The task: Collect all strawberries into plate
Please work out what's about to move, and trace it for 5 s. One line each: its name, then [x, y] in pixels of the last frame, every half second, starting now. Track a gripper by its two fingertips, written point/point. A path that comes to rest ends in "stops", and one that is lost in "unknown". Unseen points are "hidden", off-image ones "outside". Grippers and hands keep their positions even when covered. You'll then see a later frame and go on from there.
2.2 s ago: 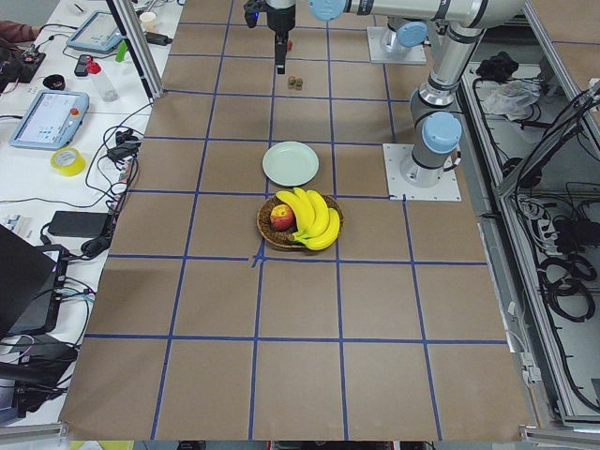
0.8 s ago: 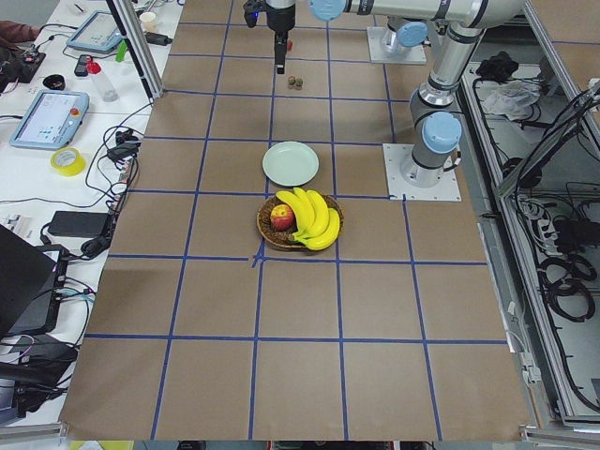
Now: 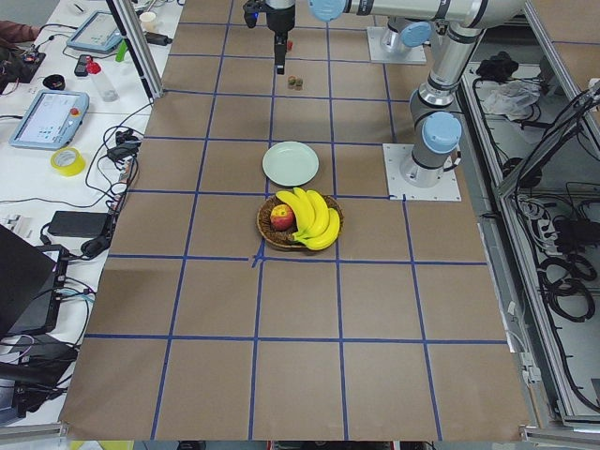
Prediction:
red strawberry: [292, 81] [292, 81] [292, 81] [292, 81] [289, 80] [286, 79] [289, 92] [293, 108] [293, 114] [292, 119] [292, 124]
robot's right gripper: outside [280, 39]/[282, 26] [286, 71]/[288, 59] [288, 85]/[290, 73] [291, 87]/[292, 82] [286, 84]/[288, 80] [288, 95]/[290, 91] [293, 111]/[294, 106] [287, 101]/[290, 90] [290, 85]/[292, 72] [297, 88]/[299, 76]

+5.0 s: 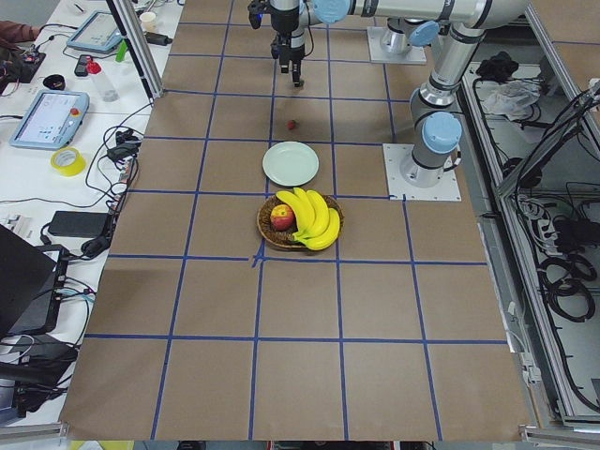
red strawberry: [299, 82] [299, 90] [298, 98] [300, 109] [304, 123] stops
robot's left gripper: [286, 76]/[287, 57] [288, 108]/[288, 90] [290, 118]/[288, 100] [286, 116]/[285, 98] [289, 118]/[287, 100] [288, 120]/[285, 103] [287, 126]/[283, 110] [291, 133]/[287, 118] [290, 134]/[286, 121] [290, 126]/[289, 121] [283, 123]/[283, 118]
robot's right gripper: [298, 88]/[299, 77] [297, 89]/[298, 85] [298, 104]/[300, 101] [294, 108]/[297, 102] [286, 86]/[288, 75] [277, 56]/[279, 44] [284, 46]/[283, 34] [290, 53]/[289, 43] [290, 52]/[290, 46] [287, 54]/[287, 50] [290, 76]/[292, 72]

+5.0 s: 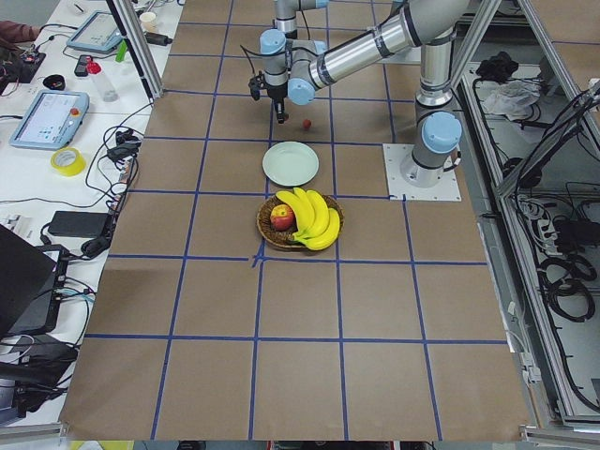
red strawberry: [284, 117] [283, 138] [282, 158] [280, 161] [278, 163] stops
red strawberry: [307, 124] hidden hidden hidden hidden [307, 124] [308, 123] [314, 121] [319, 119] [323, 118] [325, 118]
robot's left gripper: [282, 123]/[282, 118] [273, 138]/[273, 132] [280, 164]/[280, 158] [281, 168]/[282, 161] [282, 147]/[284, 129] [298, 126]/[295, 111] [309, 134]/[305, 119] [307, 135]/[304, 123] [307, 126]/[305, 123] [304, 121]/[303, 119] [317, 121]/[313, 110]
robot's right gripper: [291, 78]/[293, 75] [294, 100]/[297, 96] [292, 106]/[297, 98] [284, 80]/[288, 69] [284, 23]/[288, 12] outside outside stops

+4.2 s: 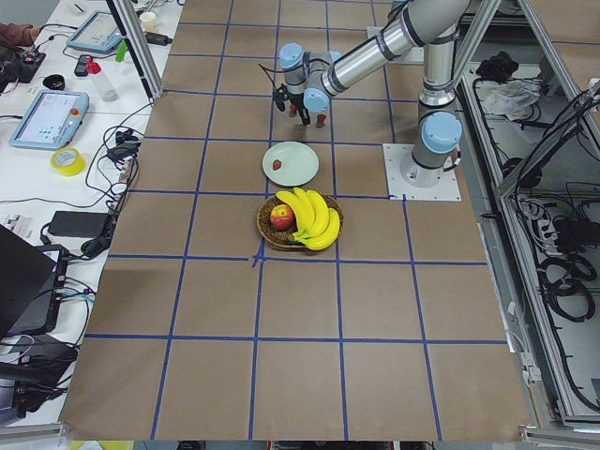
red strawberry: [322, 118] [323, 118] [325, 117] [320, 117] [309, 118] [298, 118] [291, 130] [286, 150] [293, 157] [300, 156] [301, 153]
robot's left gripper: [305, 124]/[304, 122] [309, 120]/[308, 116] [324, 123]/[320, 109] [332, 125]/[328, 114] [327, 121]/[326, 116] [310, 115]/[309, 110] [290, 135]/[289, 130] [287, 160]/[287, 154] [289, 168]/[289, 160] [279, 147]/[278, 130] [279, 109]/[276, 93]

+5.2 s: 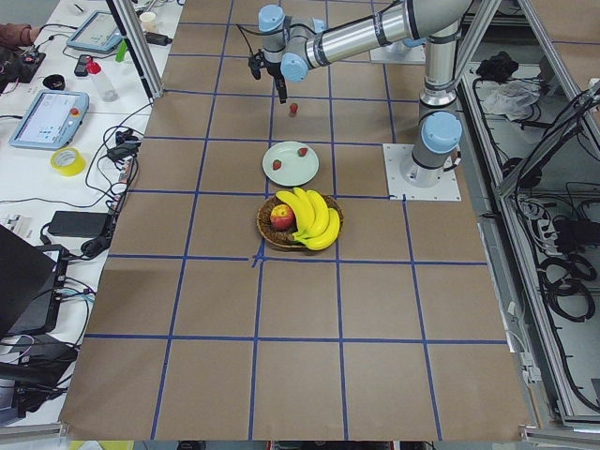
red strawberry: [293, 109] [293, 109] [293, 109] [293, 109] [291, 120] [288, 132] [286, 144] [290, 155] [295, 161] [301, 166] [306, 170]
robot's left gripper: [283, 104]/[279, 88] [289, 106]/[283, 91] [295, 114]/[289, 100] [295, 113]/[292, 106] [290, 108]/[288, 103] [279, 121]/[278, 115] [285, 149]/[285, 143] [289, 157]/[289, 150] [284, 148]/[283, 131] [275, 101]/[277, 84] [274, 68]/[276, 48]

